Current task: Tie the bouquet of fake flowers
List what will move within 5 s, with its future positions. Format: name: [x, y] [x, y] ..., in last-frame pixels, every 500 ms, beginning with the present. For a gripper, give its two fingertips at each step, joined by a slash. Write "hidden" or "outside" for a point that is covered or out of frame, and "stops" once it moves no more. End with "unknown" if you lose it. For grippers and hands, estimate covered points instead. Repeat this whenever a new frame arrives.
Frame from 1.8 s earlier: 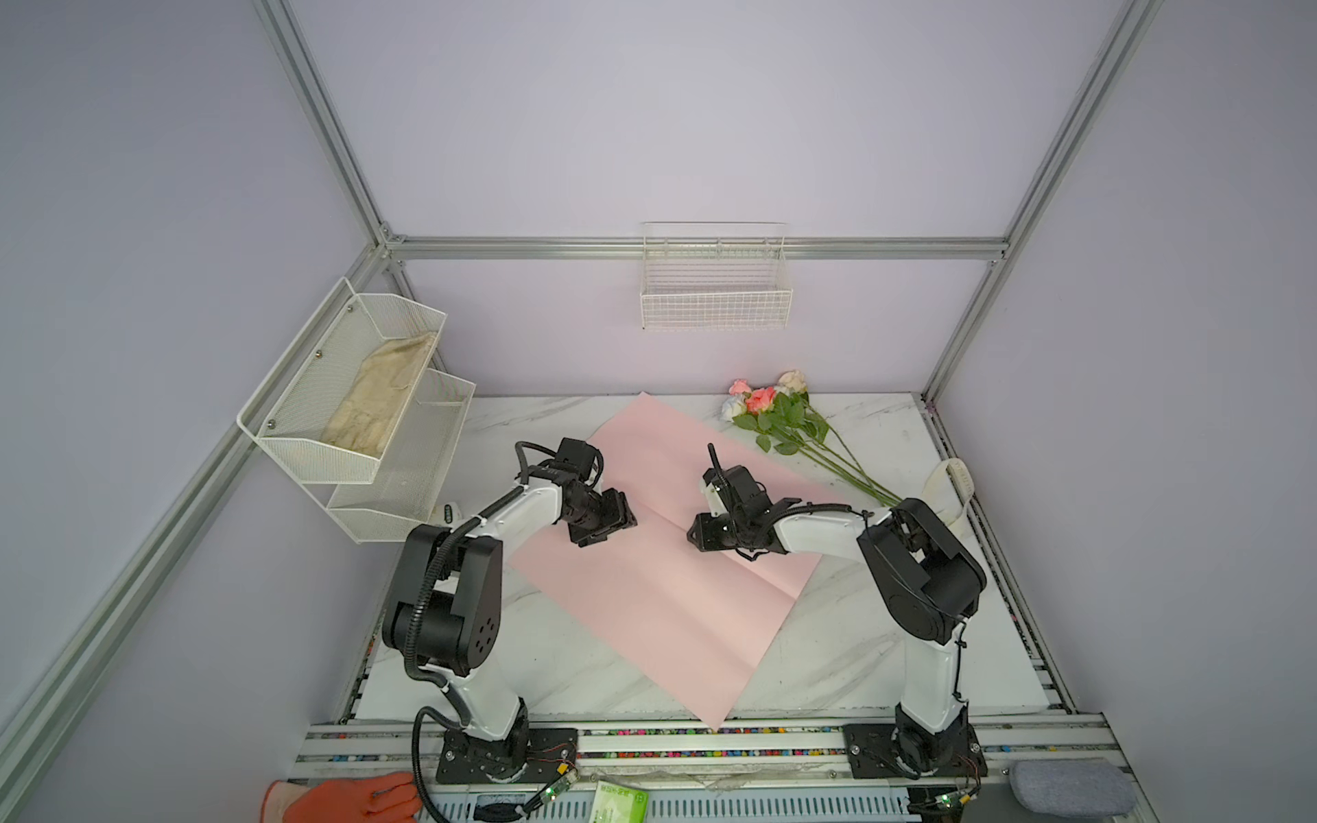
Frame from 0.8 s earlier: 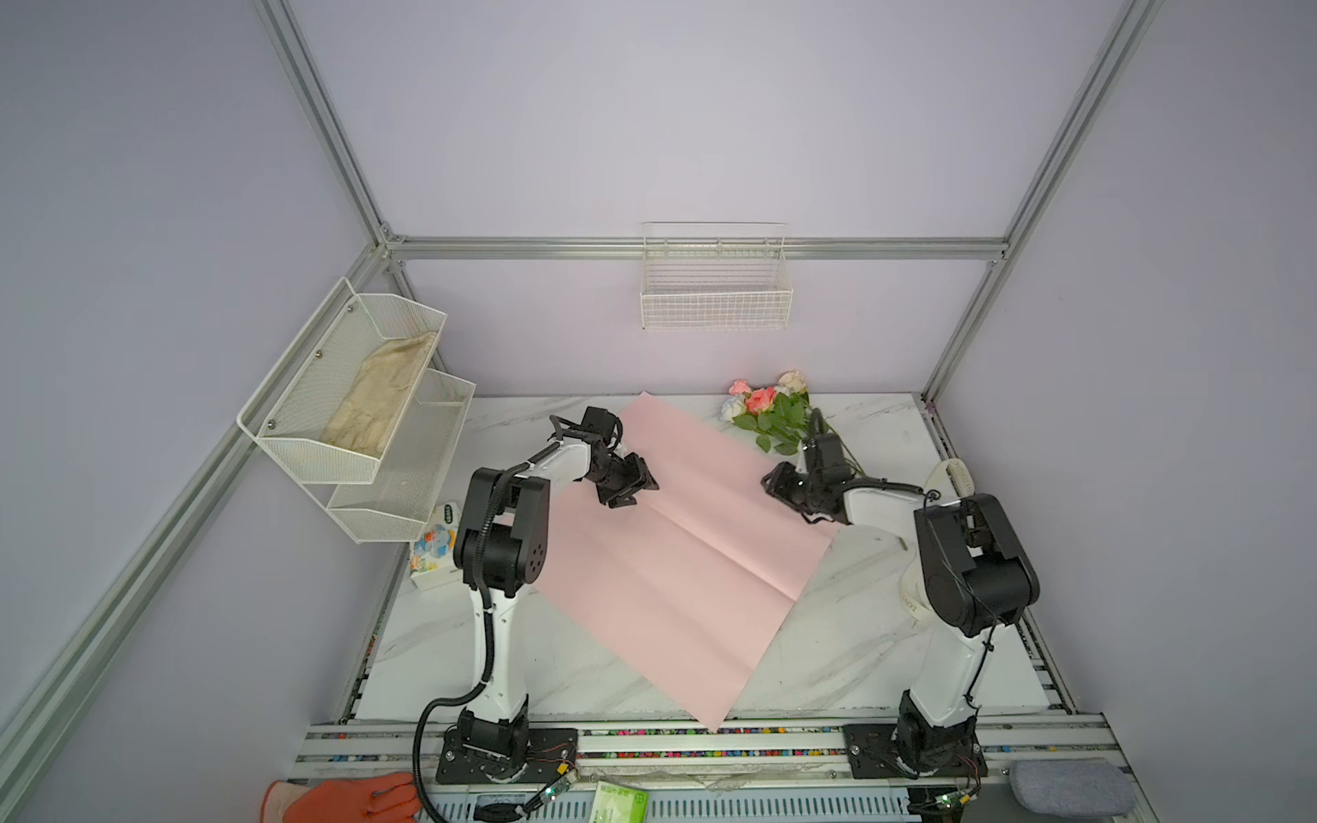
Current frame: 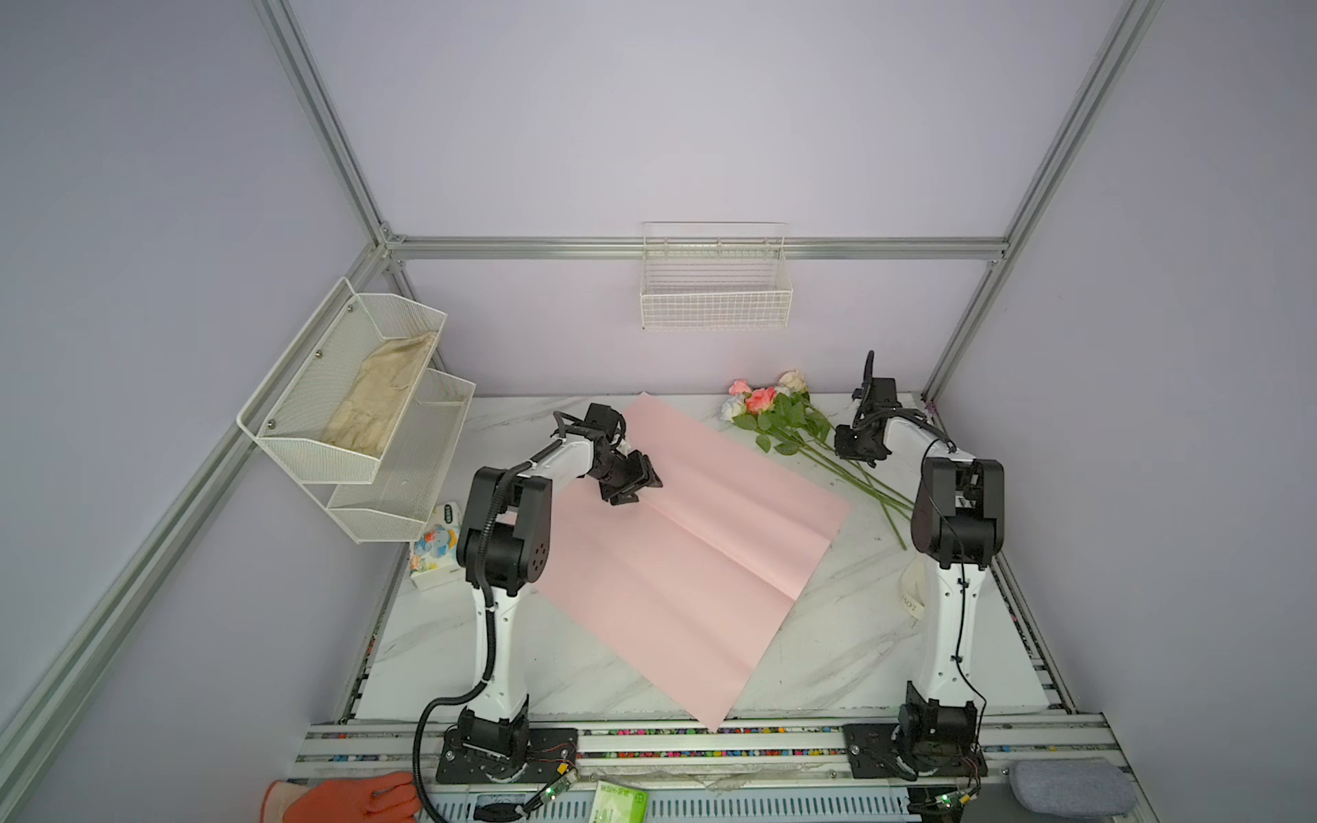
cream rose: [837, 440] [846, 418] [671, 469] [652, 492] stops
robot's left gripper: [641, 497]/[663, 484] [622, 471]/[651, 457] [555, 502]/[590, 482] [543, 518]/[579, 496] [551, 519]/[585, 497] [553, 520]/[587, 497] [555, 521]/[589, 499] [570, 515]/[605, 493] [630, 541]/[667, 526] stops
robot's right gripper: [839, 449]/[849, 449] [838, 434]/[840, 434] [665, 479]/[667, 479] [646, 502]/[650, 502] [642, 501]/[651, 502] [644, 502]/[647, 503] [643, 500]/[647, 501] [700, 453]/[717, 456] [824, 450]/[839, 450] [813, 456]/[825, 453] [816, 456]/[818, 455]

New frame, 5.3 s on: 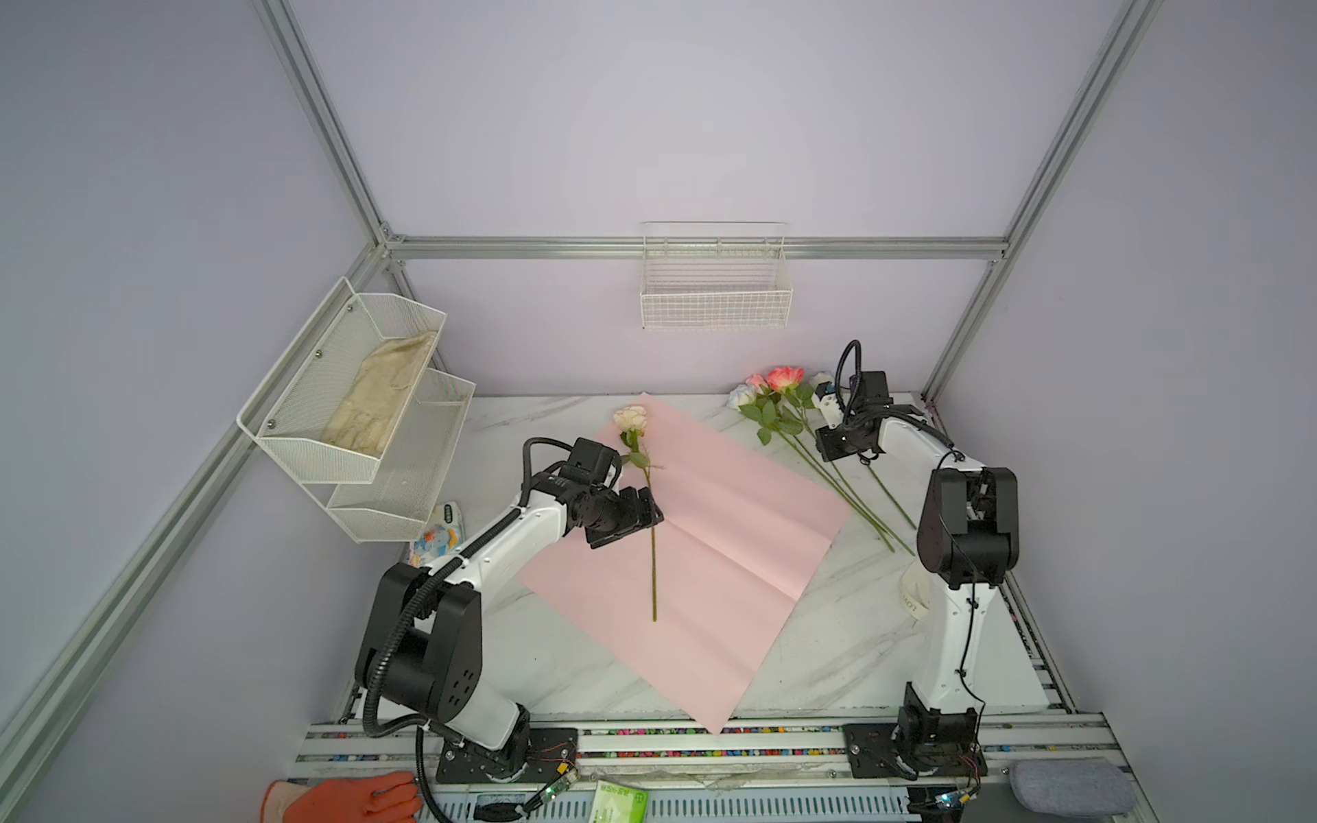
coral pink rose: [825, 446] [803, 465] [691, 489] [663, 490] stops
white rose: [854, 440] [854, 440] [854, 440] [854, 440] [854, 440] [854, 440] [846, 431] [837, 422] [717, 467] [689, 498] [689, 502]
robot's left gripper: [625, 533]/[663, 517] [604, 516]/[645, 499] [562, 521]/[602, 497] [568, 527]/[607, 504] [609, 530]/[647, 510] [637, 530]/[676, 513] [639, 526]/[679, 509] [618, 516]/[661, 499] [559, 521]/[601, 495] [561, 528]/[603, 501] [614, 542]/[656, 522]
robot's right gripper: [815, 446]/[818, 445] [786, 456]/[788, 456] [665, 481]/[666, 482] [655, 479]/[666, 484] [828, 418]/[844, 422] [843, 438]/[861, 440] [849, 442]/[853, 442] [846, 417]/[848, 417] [695, 477]/[697, 477] [672, 499]/[683, 501] [801, 431]/[818, 435]

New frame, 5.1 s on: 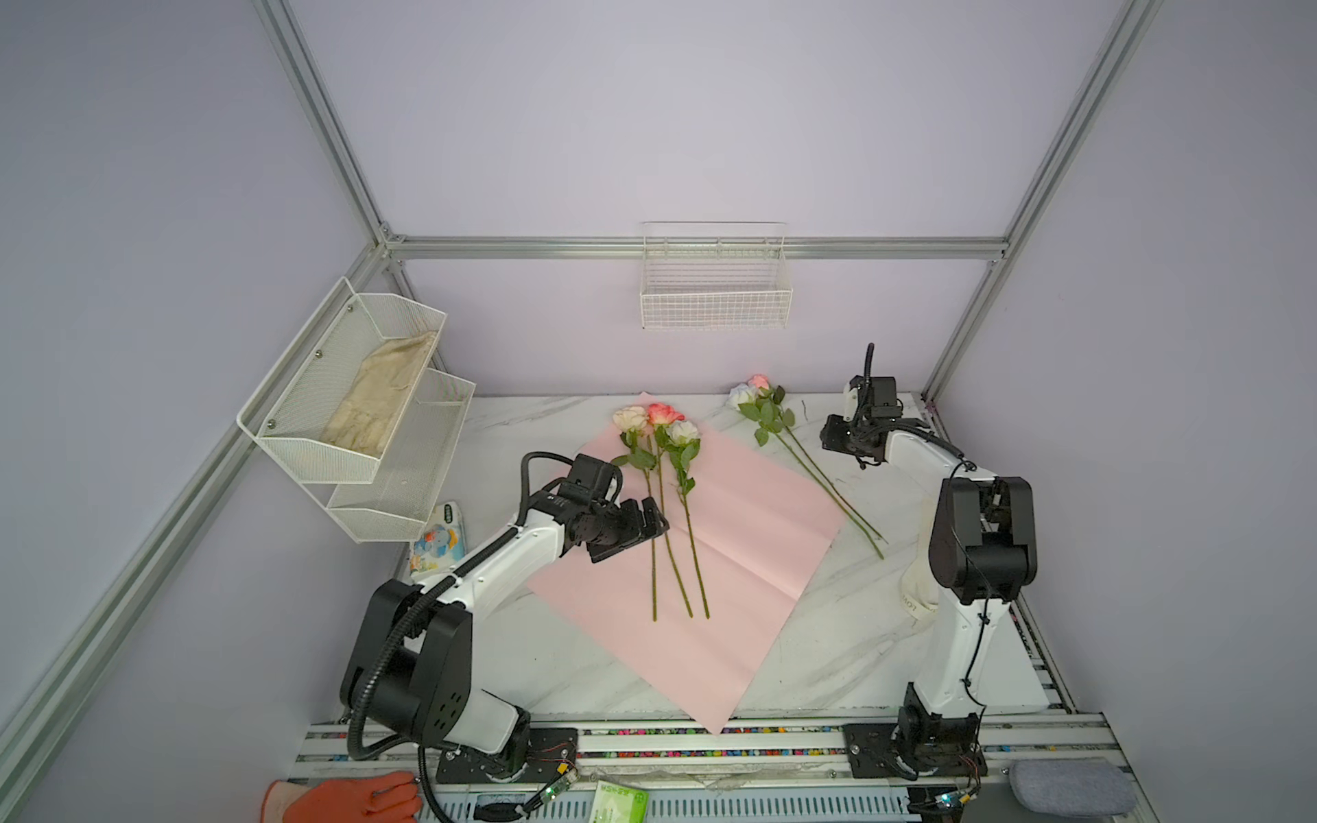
light pink rosebud: [807, 451] [808, 452] [811, 453] [815, 453] [815, 451] [818, 449] [773, 434] [686, 481] [671, 496] stops
robot's left gripper: [627, 545]/[669, 526] [641, 536]/[683, 518] [643, 530]/[684, 514] [635, 523]/[678, 507] [632, 523]/[677, 508] [631, 528]/[675, 512] [583, 513]/[628, 491] [558, 524]/[602, 497] [579, 527]/[620, 502] [632, 544]/[675, 526] [636, 532]/[678, 515]
robot's right gripper: [817, 435]/[834, 438] [800, 454]/[815, 452] [812, 451]/[813, 451] [820, 430]/[825, 429] [793, 436]/[808, 435] [804, 431]/[805, 431] [786, 400]/[787, 400] [654, 466]/[655, 466] [686, 433]/[700, 437] [784, 438]/[800, 440] [770, 446]/[784, 445]

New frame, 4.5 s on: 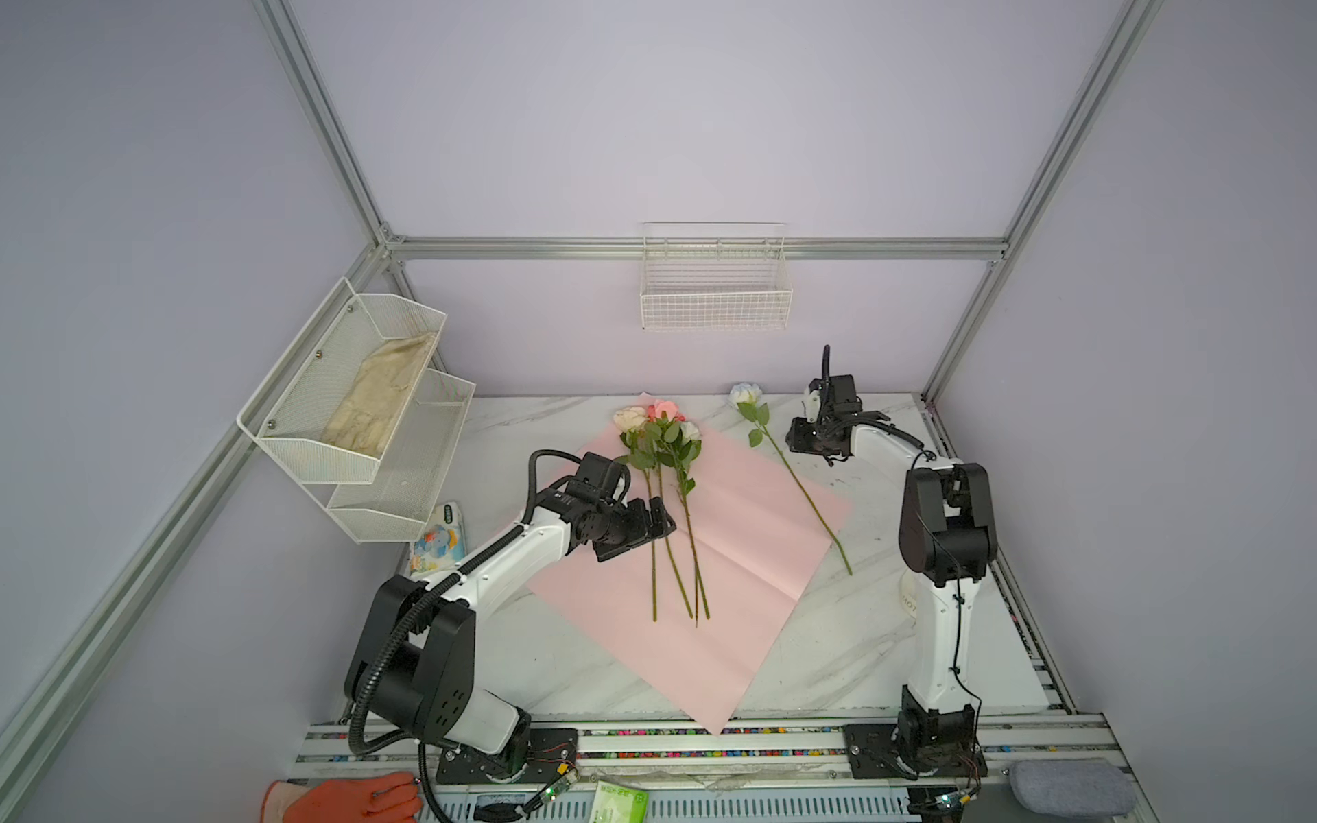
pale blue rose: [786, 461] [786, 461] [787, 449] [705, 467] [650, 493] stops
robot's left gripper: [632, 544]/[675, 526] [636, 532]/[678, 515] [620, 529]/[665, 512] [548, 522]/[592, 493] [546, 530]/[590, 501] [554, 532]/[597, 504] [581, 558]/[615, 535] [616, 570]/[643, 556] [604, 565]/[632, 550] stops
robot's right gripper: [784, 439]/[800, 440] [770, 446]/[784, 445] [774, 438]/[776, 438] [694, 426]/[696, 426] [645, 476]/[647, 476] [644, 473]/[659, 474] [715, 533]/[732, 536] [668, 629]/[674, 629] [653, 656]/[655, 655] [656, 630]/[657, 630] [654, 631]/[656, 631]

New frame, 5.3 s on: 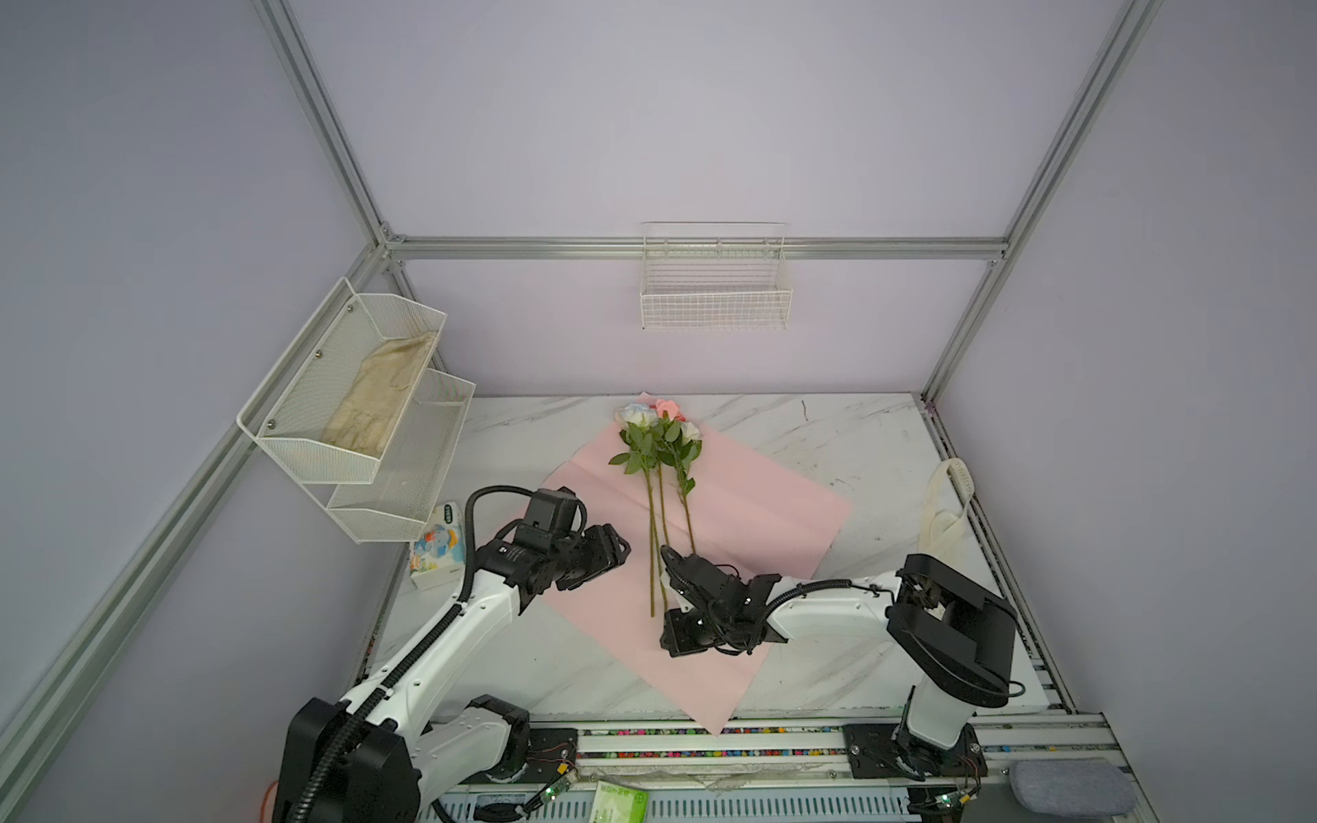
pink wrapping paper: [675, 556] [675, 556] [675, 556] [675, 556] [675, 556] [675, 556] [675, 556] [672, 553] [665, 545] [660, 540] [658, 535]
robot's left gripper: [601, 563]/[630, 548] [600, 565]/[630, 549] [598, 570]/[630, 553] [610, 614]/[646, 596] [612, 619]/[650, 600] [603, 621]/[644, 601] [570, 641]/[619, 618] [571, 642]/[620, 619] [583, 636]/[630, 611] [615, 613]/[645, 601] [655, 616]/[684, 640]
robot's right gripper: [661, 644]/[663, 644] [662, 623]/[664, 623] [693, 629]/[708, 630] [736, 695]/[756, 702] [720, 684]/[741, 695] [720, 640]/[740, 653] [754, 634]/[776, 650] [737, 630]/[757, 647] [720, 616]/[736, 632] [709, 603]/[724, 620] [707, 589]/[720, 608]

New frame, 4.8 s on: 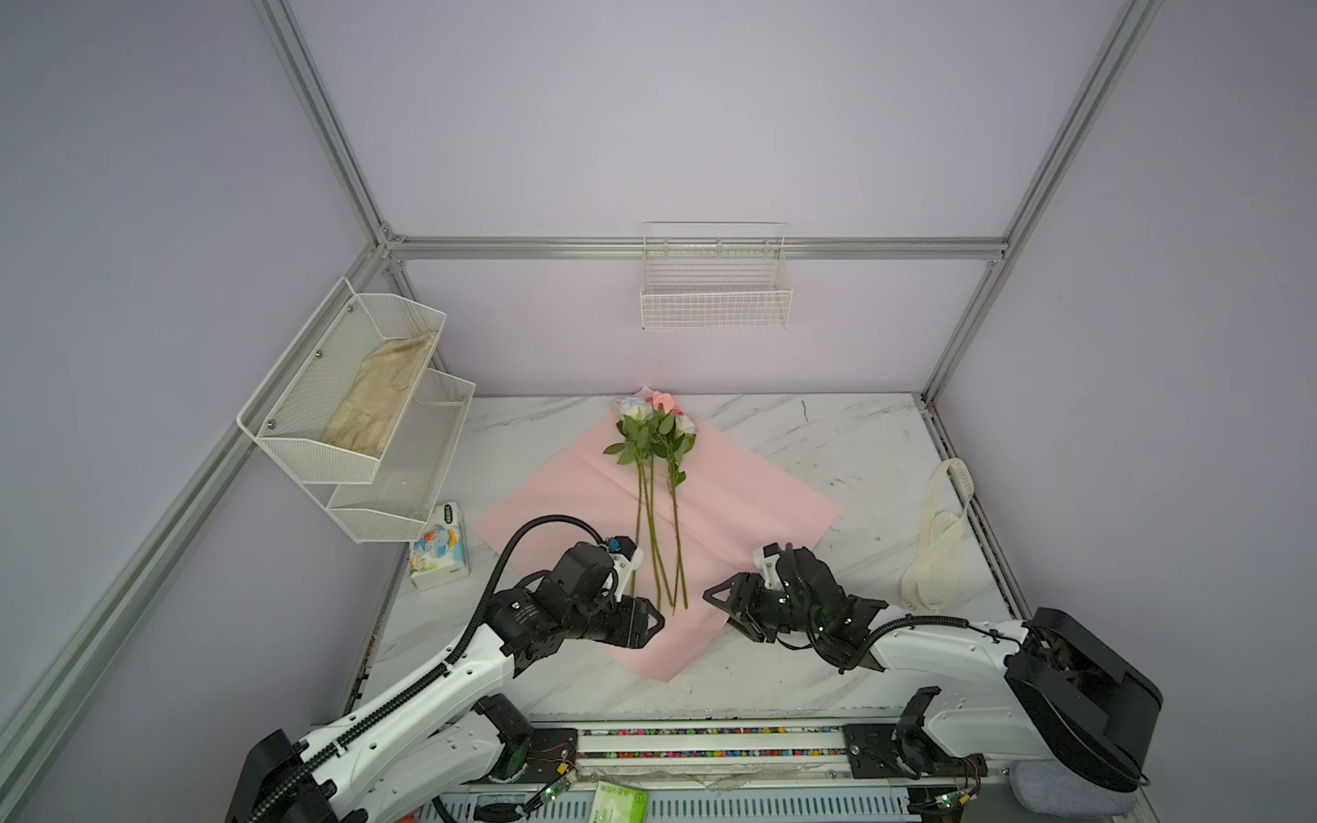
robot's left gripper: [640, 619]/[665, 625] [670, 609]/[689, 659] [674, 626]/[678, 648] [671, 620]/[671, 621] [668, 594]/[668, 596] [673, 591]/[673, 592] [675, 592]/[675, 593] [667, 572]/[676, 590] [643, 546]/[678, 583] [644, 574]/[670, 607] [662, 612]/[664, 617]
robot's right gripper: [705, 595]/[719, 612] [711, 583]/[724, 602] [713, 581]/[725, 601] [721, 582]/[739, 593] [717, 579]/[732, 564] [693, 601]/[701, 579] [686, 607]/[691, 588] [681, 597]/[682, 596] stops

